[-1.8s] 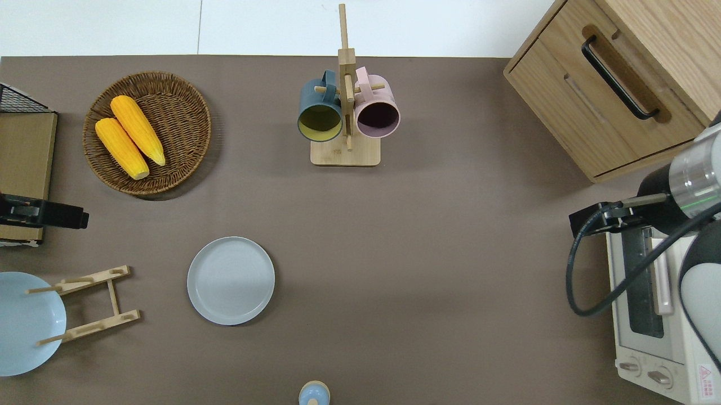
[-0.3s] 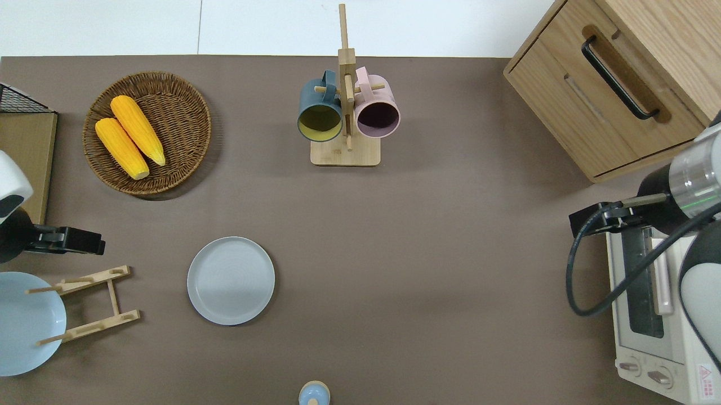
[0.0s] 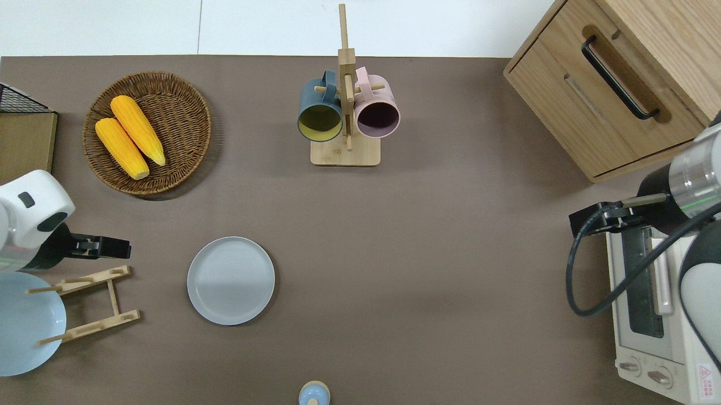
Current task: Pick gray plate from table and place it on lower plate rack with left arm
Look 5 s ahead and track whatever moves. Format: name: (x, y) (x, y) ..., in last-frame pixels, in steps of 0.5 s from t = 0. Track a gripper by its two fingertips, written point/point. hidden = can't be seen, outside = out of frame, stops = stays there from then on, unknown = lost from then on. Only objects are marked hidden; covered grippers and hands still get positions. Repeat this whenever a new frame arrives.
gray plate: (231, 280) (231, 280) (231, 280) (231, 280) (227, 278) (222, 272) (206, 260) (185, 253) (158, 257) (111, 274) (65, 292)
left gripper: (131, 247)/(128, 252) (167, 259)/(166, 263) (191, 267)/(191, 270) (203, 271)/(204, 274) (200, 271)/(201, 274) (192, 267)/(192, 269) (167, 251)/(167, 253) (139, 242)/(139, 244) (111, 244)/(111, 246) (77, 255)/(77, 257) (44, 267)/(44, 269)

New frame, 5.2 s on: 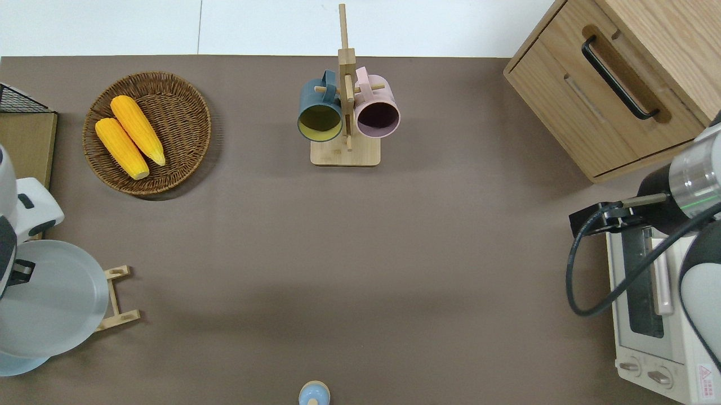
gray plate: (46, 299) (43, 296) (52, 293) (67, 292) (69, 294) (70, 299) (75, 303) (83, 304) (68, 307) (65, 308) (74, 305)
left gripper: (30, 271)/(30, 273) (25, 268)/(25, 271) (28, 271)/(27, 275) (33, 280)/(32, 284) (34, 284)/(33, 288) (35, 288)/(34, 291) (41, 290)/(39, 294) (48, 290)/(47, 293) (38, 288)/(37, 291) stops

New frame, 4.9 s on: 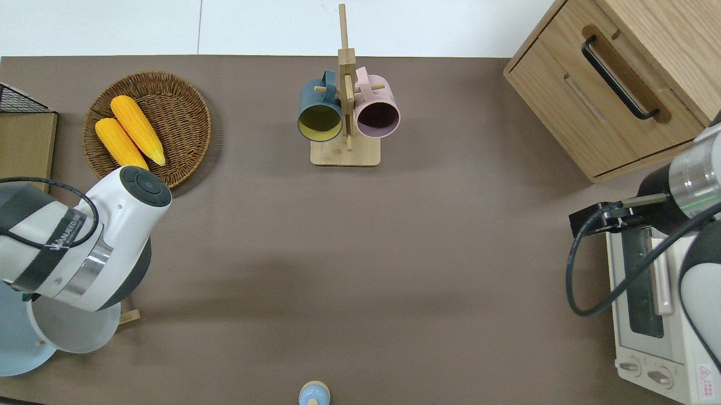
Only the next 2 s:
left gripper: (39, 292)/(37, 296) (29, 283)/(22, 292) (47, 264)/(42, 276) (68, 244)/(65, 260) (86, 227)/(85, 245)

